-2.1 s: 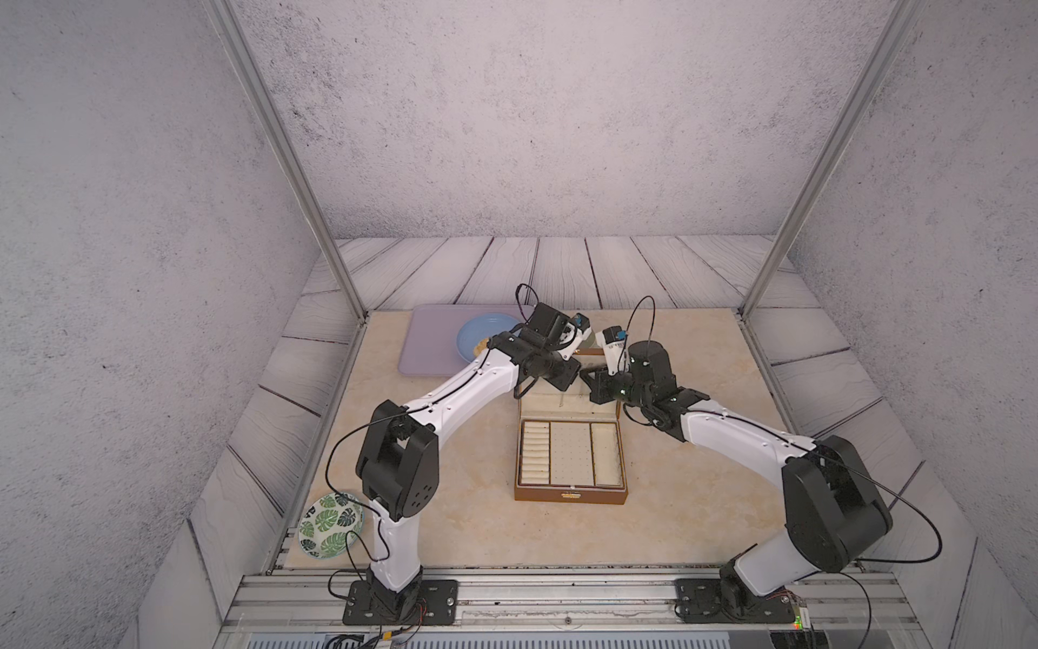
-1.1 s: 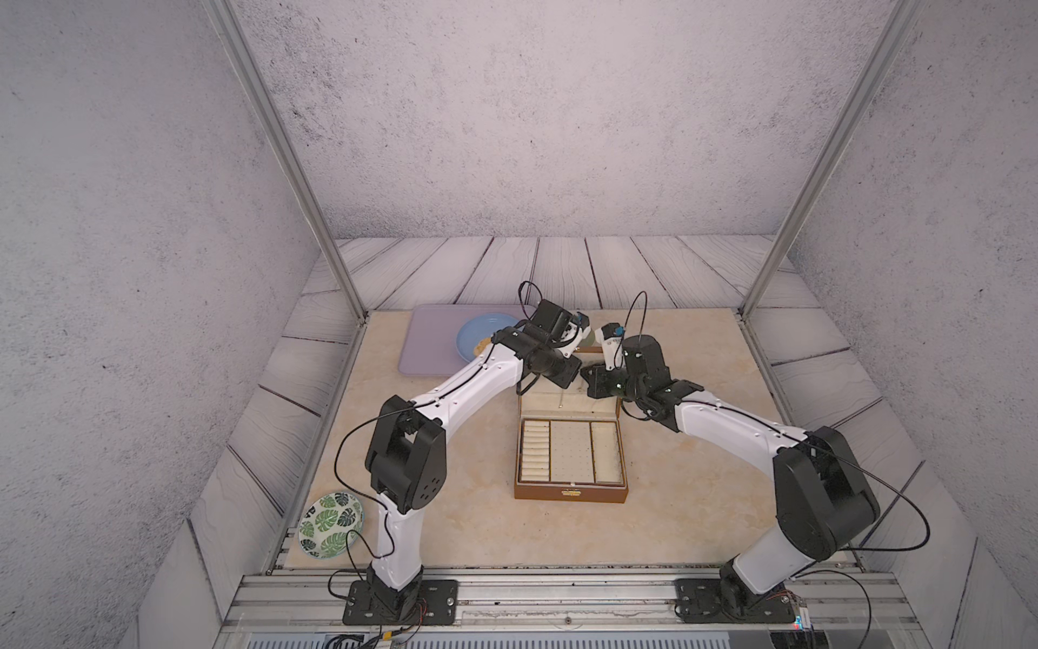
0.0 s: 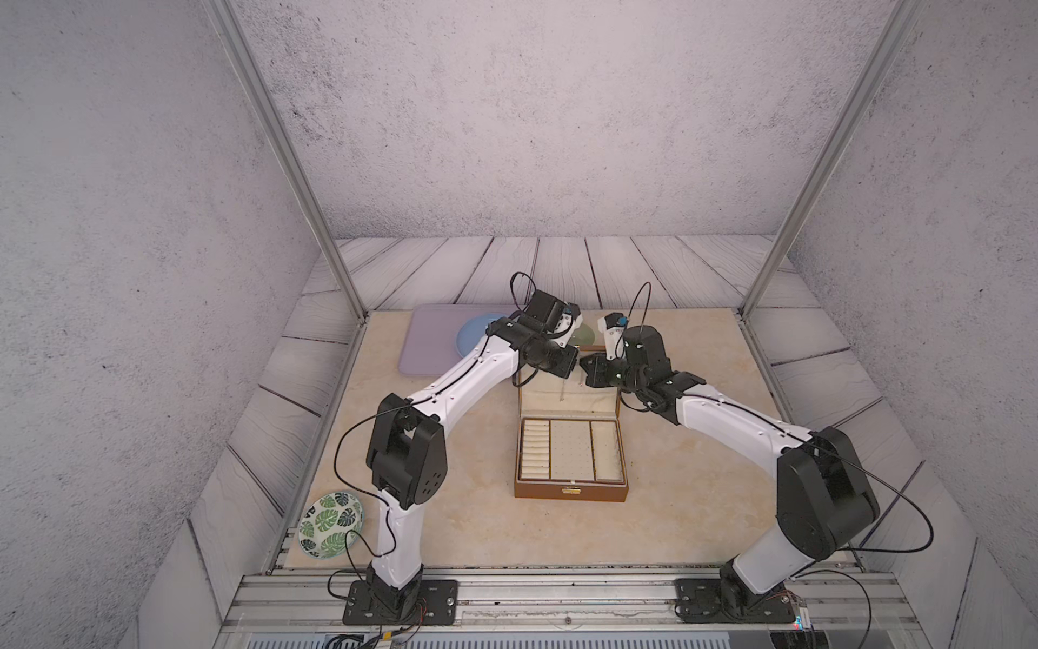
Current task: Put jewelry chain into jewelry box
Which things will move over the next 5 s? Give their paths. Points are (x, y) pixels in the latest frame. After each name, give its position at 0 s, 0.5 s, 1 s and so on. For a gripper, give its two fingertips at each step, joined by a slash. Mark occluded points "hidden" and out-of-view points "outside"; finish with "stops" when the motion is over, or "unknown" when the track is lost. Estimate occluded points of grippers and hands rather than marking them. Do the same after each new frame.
robot's left gripper: (570, 364)/(571, 364) (565, 366)/(573, 369) (560, 365)/(572, 369) (545, 349)/(558, 353) (543, 352)/(556, 355) (542, 353)/(556, 357) (542, 353)/(556, 357) (542, 353)/(556, 357) (529, 355)/(544, 358) (513, 393)/(532, 394) (510, 405)/(537, 405)
robot's right gripper: (581, 361)/(582, 361) (581, 367)/(581, 367) (581, 369)/(581, 369) (574, 372)/(575, 372) (575, 377)/(575, 377) (569, 378)/(569, 378) (573, 382)/(573, 382) (577, 383)/(586, 383) (592, 373)/(605, 372) (592, 376)/(614, 366) (570, 366)/(596, 339)

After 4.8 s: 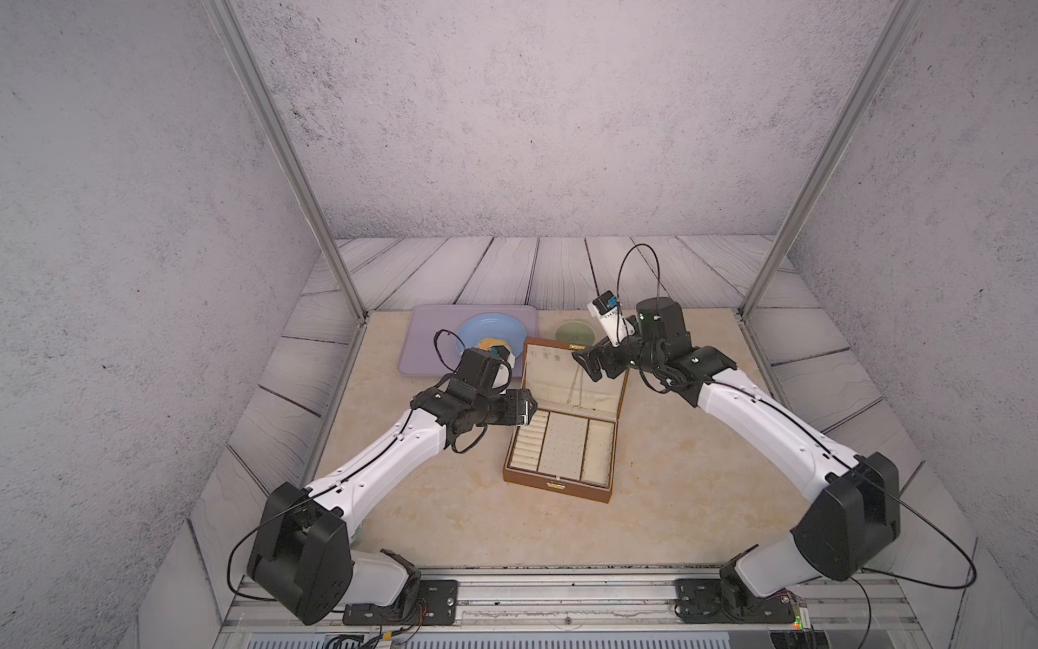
robot's left gripper: (508, 405)/(536, 405) (511, 405)/(538, 405) (511, 405)/(538, 405) (510, 405)/(538, 405) (507, 402)/(532, 401) (516, 403)/(537, 396) (528, 404)/(542, 392) (524, 388)/(547, 387) (516, 384)/(534, 400) (522, 380)/(537, 402) (527, 383)/(538, 404)
robot's right gripper: (573, 355)/(604, 331) (576, 369)/(596, 343) (578, 365)/(597, 341) (581, 359)/(594, 342) (590, 358)/(609, 340) (599, 395)/(621, 384) (594, 414)/(615, 403) (590, 416)/(614, 402) (586, 425)/(609, 415) (603, 447)/(626, 448) (602, 452)/(615, 453)

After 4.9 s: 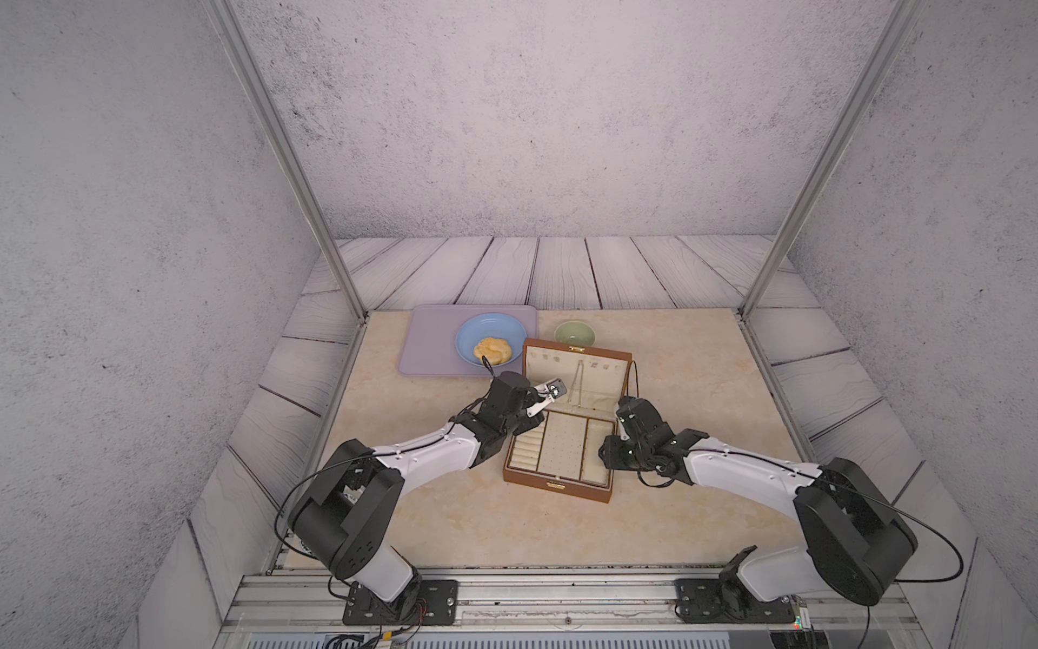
robot's left gripper: (526, 383)/(538, 404) (530, 384)/(540, 405) (539, 388)/(546, 412) (526, 379)/(537, 405) (537, 383)/(546, 413) (539, 381)/(546, 411) (543, 387)/(548, 416) (548, 390)/(552, 419) (555, 390)/(559, 418) (549, 392)/(553, 416) (543, 394)/(546, 406)

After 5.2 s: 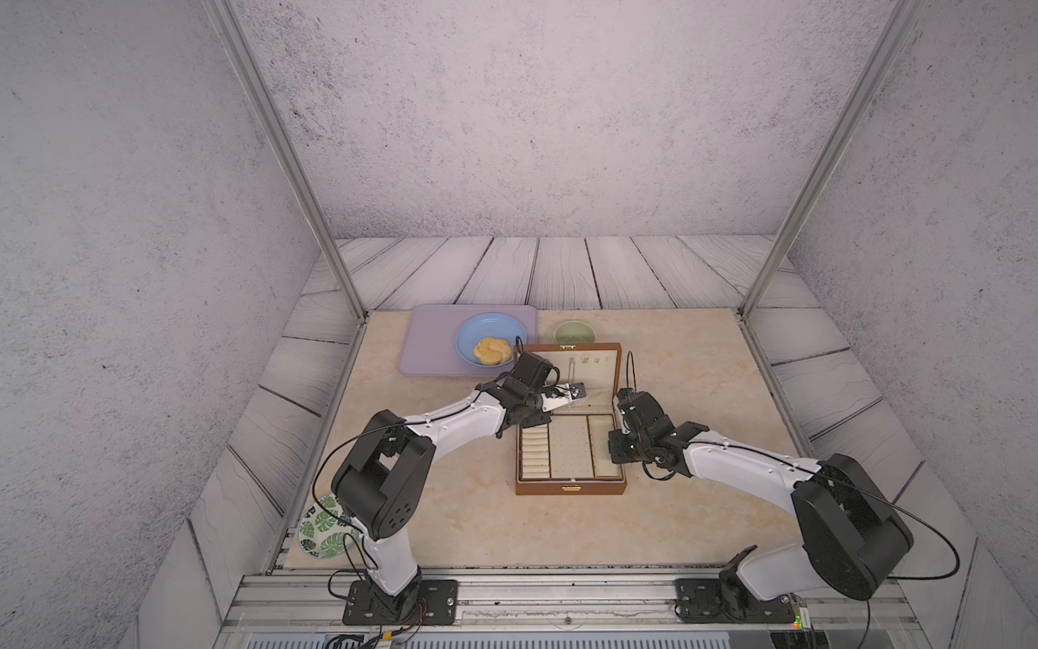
robot's right gripper: (610, 445)/(617, 444) (610, 445)/(617, 444) (606, 445)/(620, 443) (600, 415)/(612, 414) (573, 415)/(581, 415) (564, 406)/(571, 406) (565, 405)/(566, 405) (568, 398)/(568, 398) (564, 394)/(564, 394) (558, 392)/(560, 392) (560, 400)/(566, 400)

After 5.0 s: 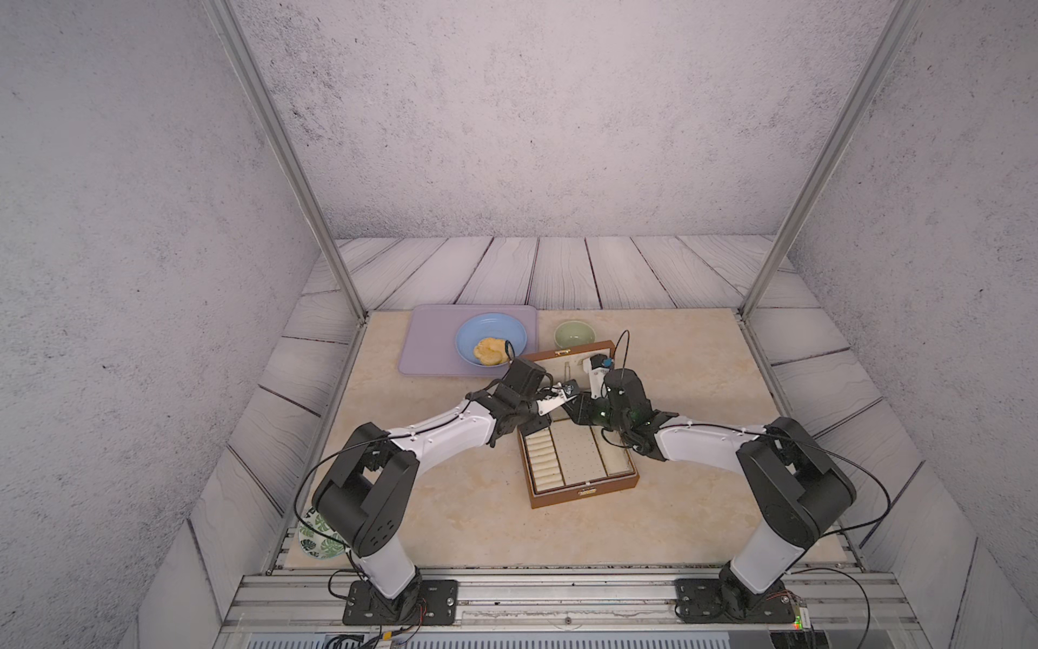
robot's left gripper: (545, 405)/(546, 406) (545, 405)/(546, 406) (546, 405)/(546, 406) (546, 405)/(546, 406) (545, 405)/(546, 406) (546, 405)/(546, 407) (545, 405)/(546, 406) (545, 374)/(564, 412) (502, 356)/(540, 385) (390, 401)/(435, 395) (388, 409)/(429, 404)
robot's right gripper: (560, 400)/(566, 400) (563, 406)/(569, 406) (566, 403)/(566, 403) (564, 396)/(564, 396) (556, 393)/(564, 394) (560, 396)/(565, 396) (575, 405)/(582, 404) (592, 412)/(603, 410) (616, 410)/(654, 407) (670, 396)/(716, 397) (678, 399)/(720, 400)

